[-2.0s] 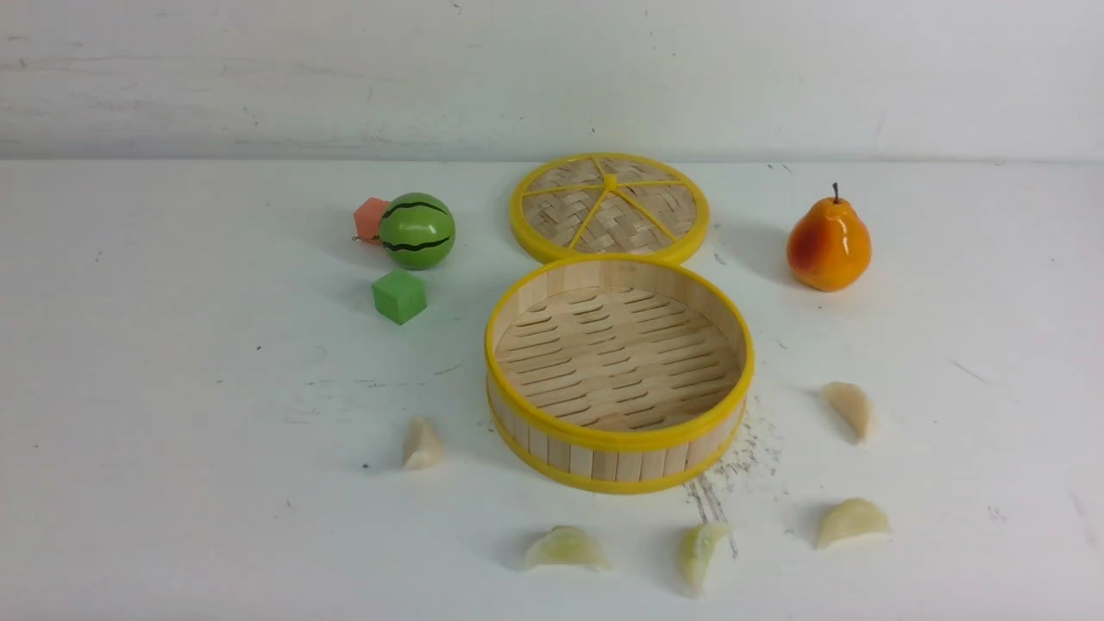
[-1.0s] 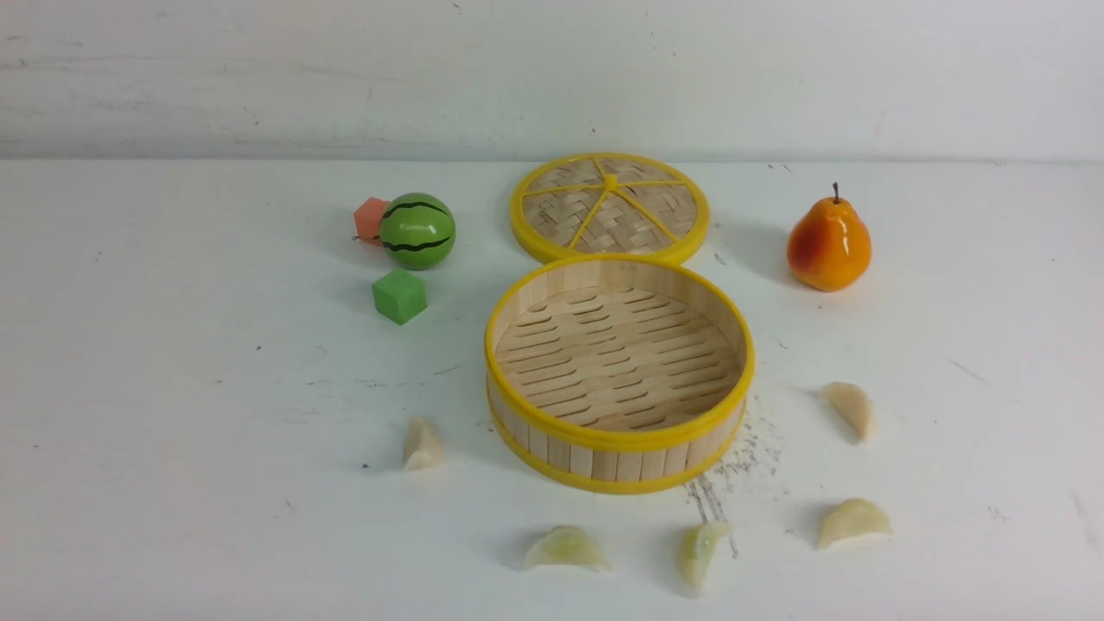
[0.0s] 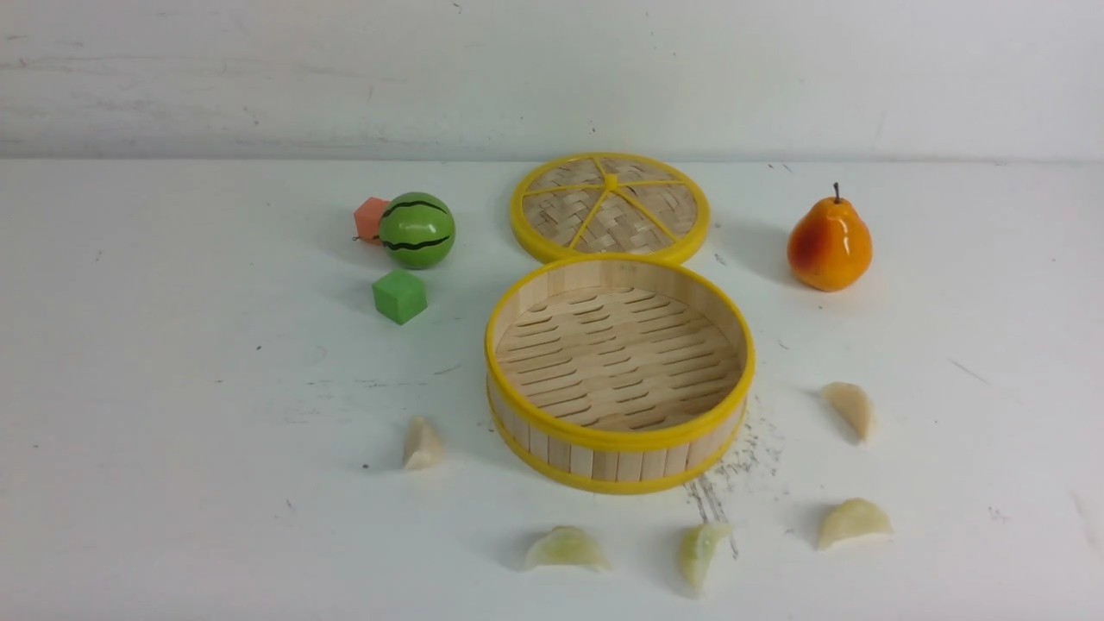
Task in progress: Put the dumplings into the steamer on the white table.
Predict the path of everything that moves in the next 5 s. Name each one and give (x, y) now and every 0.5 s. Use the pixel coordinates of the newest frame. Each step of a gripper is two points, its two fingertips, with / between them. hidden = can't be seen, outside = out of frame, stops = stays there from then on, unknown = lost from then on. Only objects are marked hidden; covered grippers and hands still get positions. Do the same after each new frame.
white dumpling: (423, 443) (423, 443) (423, 443) (423, 443) (423, 443) (423, 443) (418, 440) (445, 394) (623, 272) (654, 324) (688, 328)
robot's left gripper: outside outside/(44, 589) (21, 573)/(6, 542) (27, 418)/(28, 418) (229, 482)/(229, 482) (346, 403)/(425, 410) (373, 452)/(441, 455) (403, 385)/(441, 389) (615, 280)/(653, 281) (631, 310)/(675, 310) (582, 155)/(662, 167)
robot's right gripper: outside outside outside outside (892, 518)/(893, 518) (879, 510)/(880, 510) (881, 512)/(883, 510) (879, 498)/(882, 496) (864, 531)/(868, 528) (873, 572)/(877, 568) (869, 559)/(874, 554)

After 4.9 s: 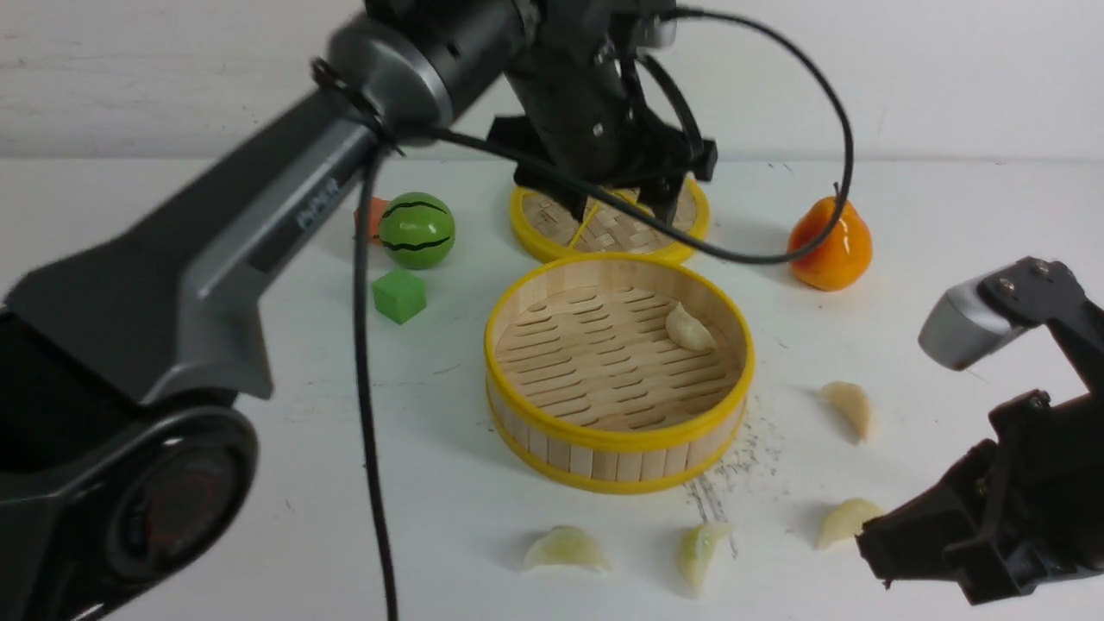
pale green dumpling: (566, 550) (566, 550) (566, 550) hidden hidden hidden hidden (605, 326) stops
robot's left gripper: (587, 198)/(667, 210) (480, 306)/(543, 350) (524, 484)/(552, 547) (557, 528)/(581, 581) (607, 395)/(628, 409) (610, 296)/(632, 297) (590, 325)/(631, 329) (498, 145)/(541, 154) (290, 356)/(290, 357) (149, 603)/(150, 603) outside
robot's right gripper: (867, 555)/(873, 550) (910, 557)/(916, 549) (912, 542)/(919, 533) (923, 543)/(932, 533) (924, 520)/(934, 508) (927, 517)/(938, 505) (928, 508)/(941, 495) (898, 497)/(908, 485) (753, 542)/(755, 540) (658, 525)/(738, 501) (672, 560)/(707, 553)

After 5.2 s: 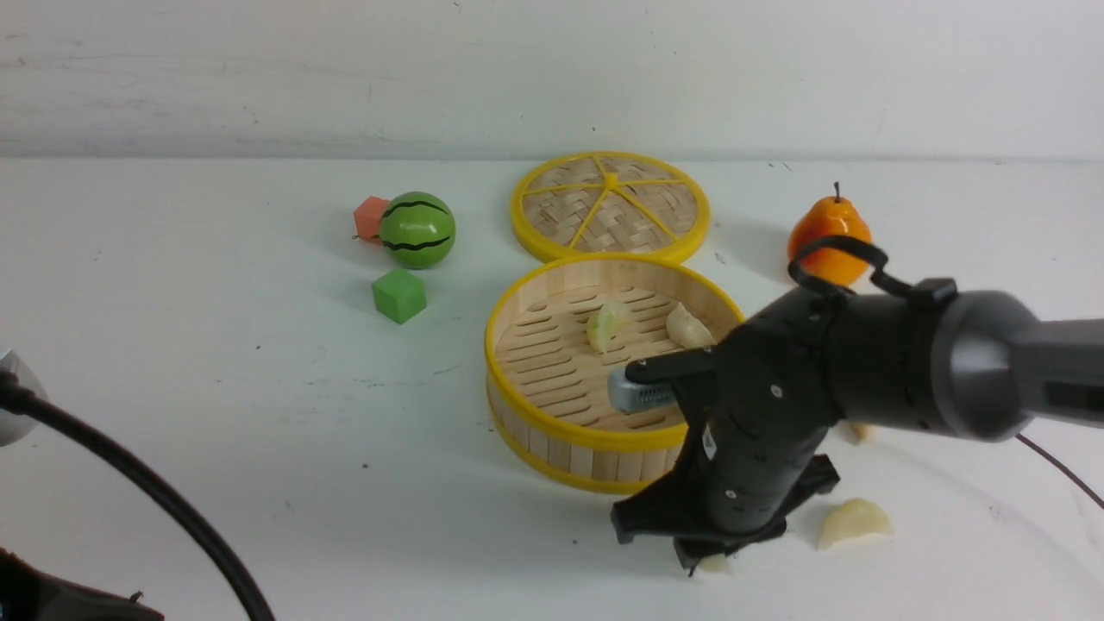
pale green dumpling: (711, 552) hidden hidden hidden (557, 350) stops
pale green dumpling: (854, 523) (854, 523) (854, 523) (854, 523) (854, 523) (854, 523) hidden (714, 390) (637, 396) stops
robot's left gripper: outside (150, 608)/(150, 608) outside outside (125, 619)/outside outside outside outside outside stops
robot's right gripper: (679, 552)/(708, 544) (557, 329)/(584, 318) (540, 360)/(572, 350) (576, 322)/(634, 291) (817, 461)/(873, 425) (833, 538)/(854, 486) (826, 509)/(836, 487) (633, 314)/(657, 298) (608, 379)/(629, 370) (786, 321)/(852, 290) (818, 415)/(878, 397)

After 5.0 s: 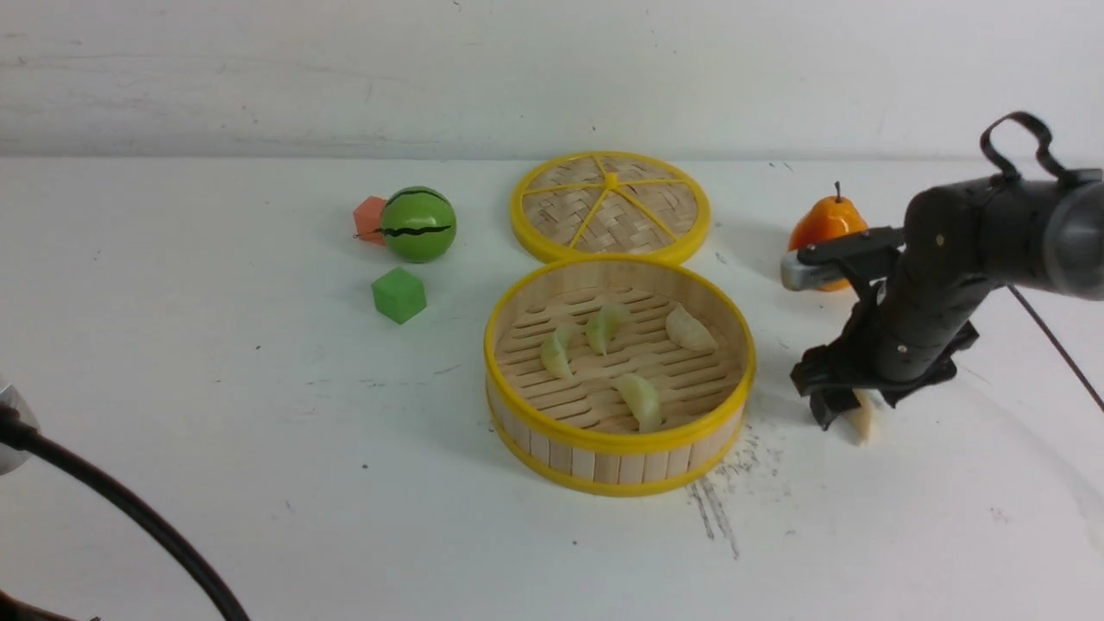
white dumpling: (857, 412) (814, 387) (712, 342) (681, 381) stops
robot's right gripper: (820, 412)/(881, 393) (833, 391)/(857, 383) (671, 328)/(693, 316) (664, 372)/(711, 349) (767, 193)/(793, 183) (975, 257)/(975, 257) (1081, 285)/(1082, 284) (1102, 304)/(1102, 304) outside outside outside

